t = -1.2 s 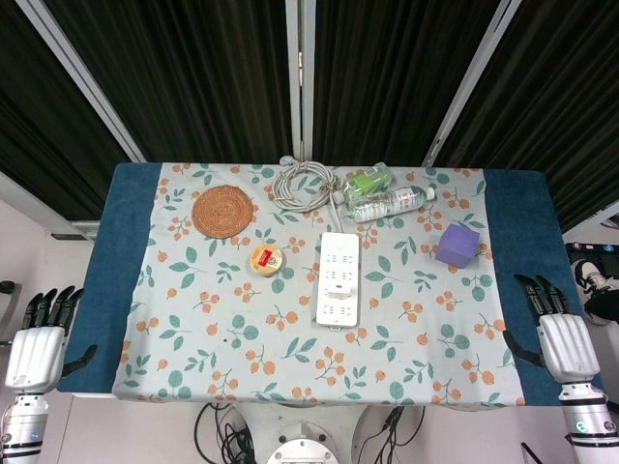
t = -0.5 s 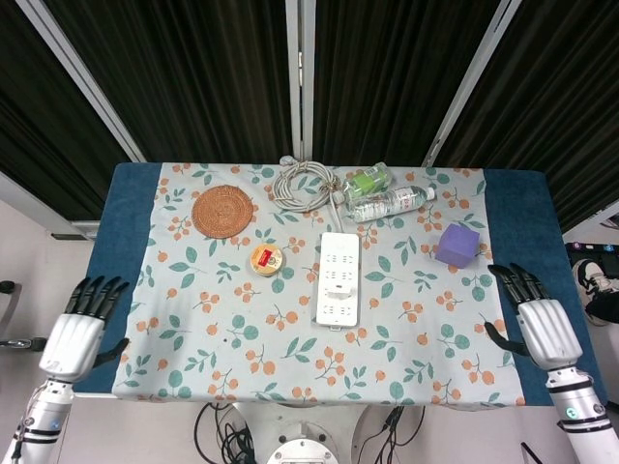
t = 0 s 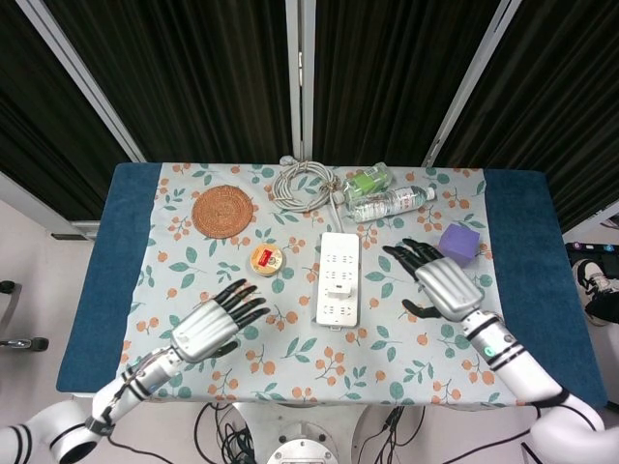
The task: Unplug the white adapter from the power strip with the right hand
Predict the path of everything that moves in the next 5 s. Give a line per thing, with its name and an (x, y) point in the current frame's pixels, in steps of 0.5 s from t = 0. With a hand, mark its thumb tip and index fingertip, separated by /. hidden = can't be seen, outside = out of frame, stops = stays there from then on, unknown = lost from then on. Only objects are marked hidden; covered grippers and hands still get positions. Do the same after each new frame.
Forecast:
white adapter: (339, 289) (339, 289) (339, 289) (339, 289) (339, 289) (341, 289) (345, 288) (350, 288) (353, 286) (347, 284) (346, 280)
left robot hand: (237, 343)/(269, 309) (284, 349)/(320, 322) (298, 350)/(332, 323) (304, 352)/(338, 324) (305, 352)/(339, 324) (307, 351)/(341, 324) (308, 349)/(343, 322) (309, 348)/(344, 321) stops
right robot hand: (403, 301)/(383, 247) (361, 299)/(336, 252) (349, 299)/(323, 256) (342, 301)/(317, 263) (335, 298)/(318, 276) (337, 298)/(327, 285) (341, 298)/(333, 285) (345, 296)/(338, 284) (348, 294)/(340, 282) (341, 293)/(334, 280) (340, 289)/(333, 276)

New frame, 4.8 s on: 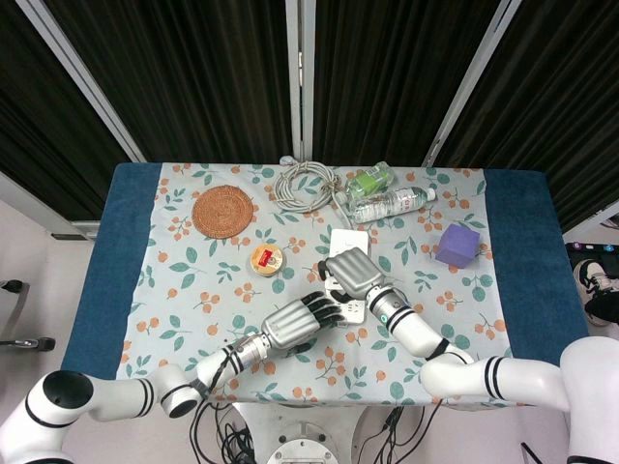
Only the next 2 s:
white adapter: (338, 283) (368, 277) (413, 278) (394, 278) (399, 275)
left robot hand: (311, 345)/(345, 318) (306, 341)/(339, 313) (274, 320)/(302, 285) (206, 299)/(218, 254) (104, 305)/(93, 256)
right robot hand: (331, 292)/(324, 279) (361, 287)/(355, 274) (409, 288)/(402, 268) (421, 291)/(409, 247) (503, 309)/(508, 257)

